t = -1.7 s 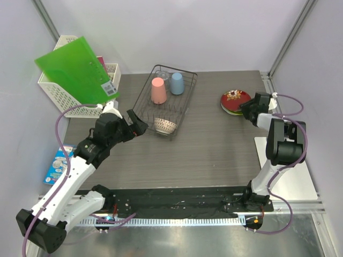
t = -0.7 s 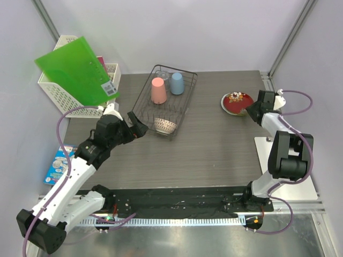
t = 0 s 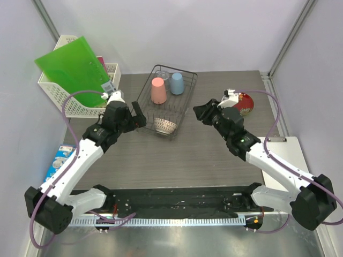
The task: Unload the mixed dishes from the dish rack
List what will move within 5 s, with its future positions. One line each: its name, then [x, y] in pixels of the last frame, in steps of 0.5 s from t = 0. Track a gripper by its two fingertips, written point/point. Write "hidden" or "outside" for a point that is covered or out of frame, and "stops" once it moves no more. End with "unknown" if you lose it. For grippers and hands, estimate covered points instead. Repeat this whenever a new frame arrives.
pink cup: [159, 90] [159, 90] [159, 90] [159, 90] [157, 90] [150, 83] [160, 96] [171, 111] [170, 112] [174, 116] [203, 116]
robot's left gripper: [127, 124]/[145, 118] [135, 92]/[153, 86] [146, 85]/[164, 83] [150, 85]/[167, 84] [151, 89]/[164, 88] [141, 80]/[155, 78] [161, 106]/[168, 102] [168, 108]/[166, 106] [170, 112]/[167, 109] [170, 116]/[169, 112] [145, 129]/[154, 116]
robot's right gripper: [195, 107]/[201, 108] [197, 120]/[203, 121] [199, 123]/[204, 124] [198, 125]/[203, 126] [198, 125]/[203, 126] [201, 124]/[206, 125] [194, 120]/[198, 121] [188, 121]/[190, 122] [187, 116]/[188, 116] [179, 114]/[180, 114] [220, 104]/[221, 104]

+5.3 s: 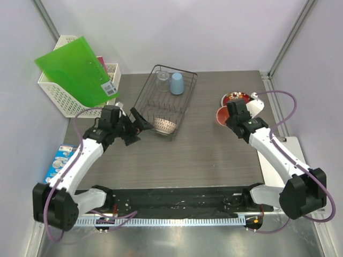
pink cup: [226, 116] [224, 117] [228, 110] [235, 107] [233, 115] [230, 123] stops
robot's left gripper: [141, 138]/[153, 126] [137, 135]/[149, 126] [136, 136]/[149, 127] [138, 140]/[150, 131] [139, 142]/[151, 133] [138, 141]/[150, 133] [134, 135]/[148, 127] [151, 84]/[169, 77] [162, 72]/[179, 69] [171, 77]/[186, 73] [173, 80]/[186, 76]
robot's right gripper: [232, 122]/[233, 122] [231, 125]/[231, 125] [237, 118]/[238, 119] [242, 121]/[243, 122] [237, 126]/[240, 127] [237, 126]/[245, 129] [236, 98]/[244, 102] [209, 111]/[215, 112] [204, 113]/[210, 113] [202, 115]/[207, 115] [202, 119]/[207, 119]

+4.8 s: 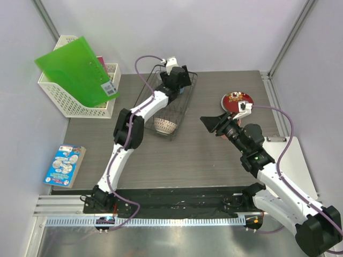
robot's left gripper: [172, 82]/[187, 78] [172, 78]/[182, 75] [169, 77]/[176, 74] [169, 62]/[184, 57] [171, 75]/[186, 71] [171, 78]/[185, 74] [170, 76]/[180, 73] [169, 77]/[179, 74] [173, 68]/[174, 68] [173, 66]/[186, 63] [171, 78]/[185, 76]

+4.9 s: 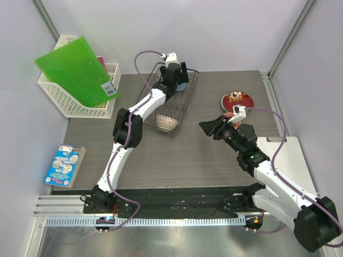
blue cup: [178, 80] [179, 80] [179, 79] [180, 79] [177, 77] [177, 89] [178, 100] [178, 103] [199, 91] [226, 86] [231, 106]
robot's left gripper: [172, 76]/[185, 74] [172, 76]/[185, 73] [174, 72]/[183, 70] [173, 75]/[182, 72] [166, 66]/[175, 61] [167, 86]/[167, 80] [170, 93]/[167, 87] [171, 99]/[168, 94] [164, 100]/[166, 92] [140, 125]/[151, 113] [128, 142]/[141, 130]
robot's right gripper: [200, 123]/[205, 124] [199, 124]/[204, 124] [198, 124]/[203, 125] [198, 124]/[204, 124] [199, 120]/[204, 121] [194, 112]/[197, 113] [189, 109]/[191, 110] [182, 101]/[184, 102] [192, 90]/[193, 91] [233, 88]/[234, 89] [245, 107]/[247, 108]

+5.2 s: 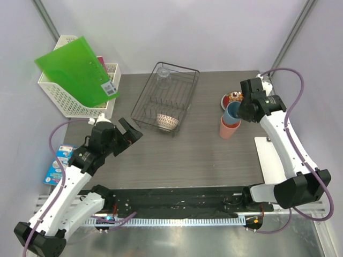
pink cup: [229, 125] [227, 122] [225, 118] stops
blue cup: [233, 113] [233, 115] [229, 112] [227, 108] [228, 111] [226, 115] hidden [226, 116] stops
robot's left gripper: [127, 144]/[141, 134] [126, 149]/[140, 139] [126, 151]/[140, 140] [126, 151]/[141, 140] [127, 152]/[142, 141] [127, 151]/[142, 141] [131, 120]/[148, 110] [153, 80]/[169, 74] [158, 70]/[174, 67] [158, 74]/[173, 71] [157, 72]/[168, 69]
robot's right gripper: [242, 117]/[243, 117] [241, 119]/[242, 120] [237, 116]/[239, 117] [235, 112]/[236, 112] [235, 113]/[237, 114] [230, 103]/[235, 106] [197, 104]/[202, 105] [192, 115]/[197, 115] [188, 122]/[192, 122] [188, 128]/[192, 128] [188, 128]/[192, 128]

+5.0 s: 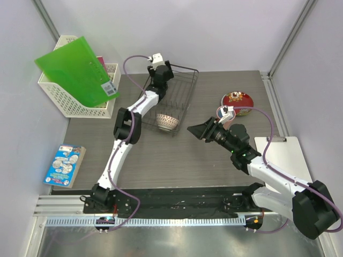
clear glass: hidden hidden [159, 75] [160, 95] [161, 109] [160, 111] [158, 111] [188, 101] [217, 123] [226, 136] [230, 136]
robot's left gripper: [157, 72]/[168, 69] [153, 73]/[165, 70] [148, 56]/[162, 50] [147, 88]/[152, 82] [160, 101]/[159, 95] [160, 103]/[158, 98] [157, 104]/[156, 98] [142, 96]/[150, 85] [143, 122]/[152, 109] [144, 130]/[153, 118] [144, 135]/[154, 123]
robot's right gripper: [188, 128]/[192, 128] [189, 128]/[193, 128] [188, 118]/[192, 118] [179, 110]/[181, 111] [170, 116]/[171, 116] [164, 115]/[167, 114] [161, 112]/[161, 112] [183, 104]/[184, 104] [226, 126]/[226, 127] [235, 142]/[236, 142] [236, 144]/[237, 144]

